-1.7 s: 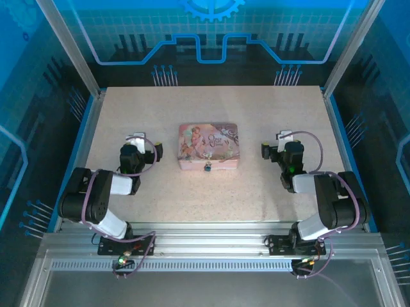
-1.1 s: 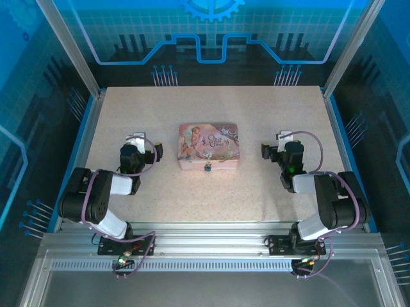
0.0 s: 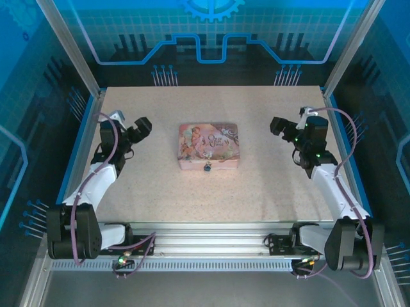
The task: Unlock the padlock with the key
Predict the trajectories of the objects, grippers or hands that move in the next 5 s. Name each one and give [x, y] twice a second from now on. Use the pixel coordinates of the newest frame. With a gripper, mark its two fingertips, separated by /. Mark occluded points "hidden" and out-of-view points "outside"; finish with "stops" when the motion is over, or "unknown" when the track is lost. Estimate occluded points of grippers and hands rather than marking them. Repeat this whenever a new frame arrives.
pink illustrated tin box: [209, 146] [214, 145] [218, 143] stops
small blue padlock: [208, 167] [214, 165] [220, 163] [221, 162] [221, 161] [222, 161] [220, 161] hidden hidden hidden [218, 161]
small silver key: hidden hidden hidden hidden hidden hidden [299, 164] [299, 164] [298, 162] [296, 158] [268, 136]
robot's left gripper: [130, 132]/[146, 121] [168, 150]/[180, 142] [188, 156]/[199, 150] [192, 152]/[203, 146] [187, 152]/[200, 146] [185, 153]/[197, 147] [196, 170]/[209, 166] [220, 174]/[236, 176] [223, 174]/[239, 177] [222, 173]/[238, 176] [206, 151]/[221, 149]
robot's right gripper: [276, 120]/[296, 126] [250, 140]/[264, 145] [238, 153]/[250, 158] [239, 152]/[251, 156] [239, 142]/[253, 146] [248, 143]/[262, 148] [298, 154]/[308, 160] [296, 163]/[304, 168] [297, 162]/[301, 164] [297, 161]/[297, 161] [271, 132]/[272, 132]

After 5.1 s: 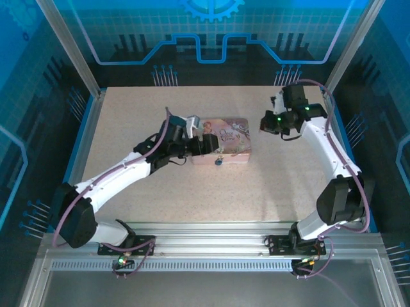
small silver key: [260, 131] [238, 123] [223, 117] [220, 116] [220, 116] [220, 116] [221, 116] [222, 116] [223, 119] [221, 122] [222, 130]
robot's left gripper: [203, 145]/[218, 143] [198, 126]/[209, 122] [207, 113]/[211, 112] [218, 117]/[220, 117] [219, 117]/[220, 117] [219, 118]/[220, 118] [219, 118]/[220, 118] [220, 119]/[220, 119] [219, 123]/[219, 123] [217, 121]/[217, 121] [218, 132]/[218, 132]
robot's right gripper: [262, 127]/[262, 127] [233, 117]/[234, 117] [223, 115]/[224, 115] [219, 112]/[220, 112] [219, 112]/[219, 112] [218, 112]/[219, 112] [220, 110]/[220, 110] [221, 110]/[222, 110] [225, 117]/[225, 117] [232, 122]/[234, 123] [230, 128]/[233, 127]

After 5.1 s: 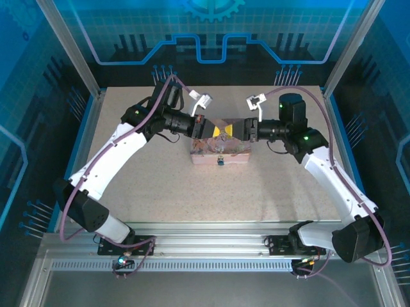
small silver key: [222, 132] [221, 132] [221, 133] [222, 132] [222, 134] [227, 133] [228, 122] [221, 112] stops
robot's left gripper: [218, 133]/[219, 133] [219, 133]/[219, 133] [219, 134]/[219, 134] [220, 133]/[220, 133] [216, 132]/[219, 133] [202, 125]/[212, 121] [203, 118]/[210, 108] [216, 115]/[220, 103] [221, 110]/[223, 102] [223, 107]/[223, 106] [222, 109]/[222, 109]
robot's right gripper: [227, 129]/[229, 128] [222, 131]/[225, 130] [222, 132]/[225, 130] [224, 133]/[225, 132] [226, 135]/[226, 134] [231, 132]/[231, 132] [234, 119]/[235, 119] [222, 112]/[222, 112] [223, 112]/[223, 111] [223, 114]/[223, 114] [220, 123]/[227, 114]

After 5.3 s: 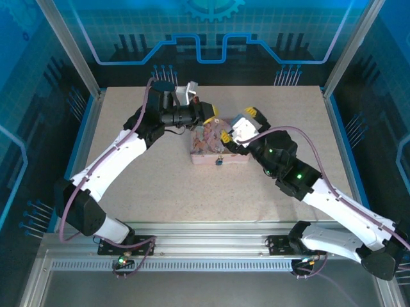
small silver key: [218, 114] [217, 124] [220, 129] [223, 129] stops
robot's left gripper: [218, 113]/[218, 113] [215, 124]/[215, 124] [219, 127]/[219, 127] [222, 124]/[222, 124] [222, 125]/[222, 124] [222, 124]/[222, 124] [216, 123]/[220, 121] [219, 126]/[222, 124] stops
robot's right gripper: [226, 130]/[245, 111] [241, 129]/[260, 122] [234, 135]/[238, 136] [226, 133]/[227, 133] [223, 133]/[223, 133] [222, 131]/[222, 131] [224, 132]/[224, 132] [225, 133]/[225, 133] [225, 135]/[225, 135] stops

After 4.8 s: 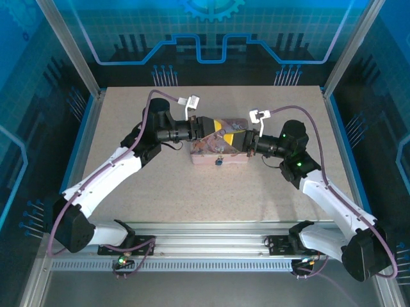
small silver key: [222, 132] [223, 132] [224, 133] [224, 133] [224, 133] [223, 132] [222, 132] [221, 134] [220, 136] [221, 151] [222, 168]
robot's left gripper: [218, 128]/[221, 126] [219, 130]/[222, 128] [221, 131]/[222, 131] [221, 132]/[221, 132] [220, 131]/[220, 131] [220, 131]/[220, 131] [219, 130]/[219, 130] [219, 130]/[219, 130] [211, 135]/[219, 131] [201, 163]/[216, 160] [209, 165]/[225, 167]
robot's right gripper: [226, 136]/[226, 136] [226, 134]/[226, 134] [227, 133]/[227, 133] [228, 131]/[230, 131] [225, 133]/[227, 133] [224, 134]/[225, 133] [224, 134]/[225, 133] [224, 134]/[224, 134] [230, 132]/[230, 132] [248, 118]/[248, 118] [253, 113]/[253, 113]

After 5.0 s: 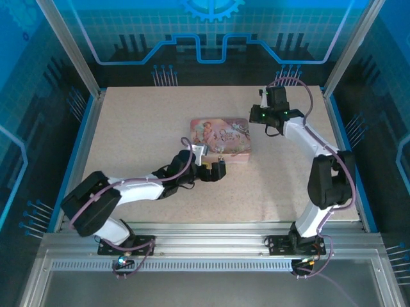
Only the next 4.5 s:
small blue padlock: [221, 161] [219, 161] [223, 160] [220, 160] [222, 161] [221, 161] [219, 162] [212, 161] stops
robot's left gripper: [208, 165]/[225, 167] [213, 163]/[229, 168] [217, 162]/[233, 166] [216, 161]/[233, 166] [221, 162]/[234, 167] [223, 163]/[231, 165] [227, 164]/[233, 166] [219, 164]/[226, 165] [212, 164]/[219, 164] [213, 164]/[216, 164]
robot's right gripper: [253, 113]/[253, 113] [252, 115]/[252, 116] [247, 114]/[247, 114] [245, 116]/[246, 116] [244, 116]/[244, 116] [243, 117]/[243, 117] [241, 118]/[241, 118] [239, 119]/[240, 119] stops

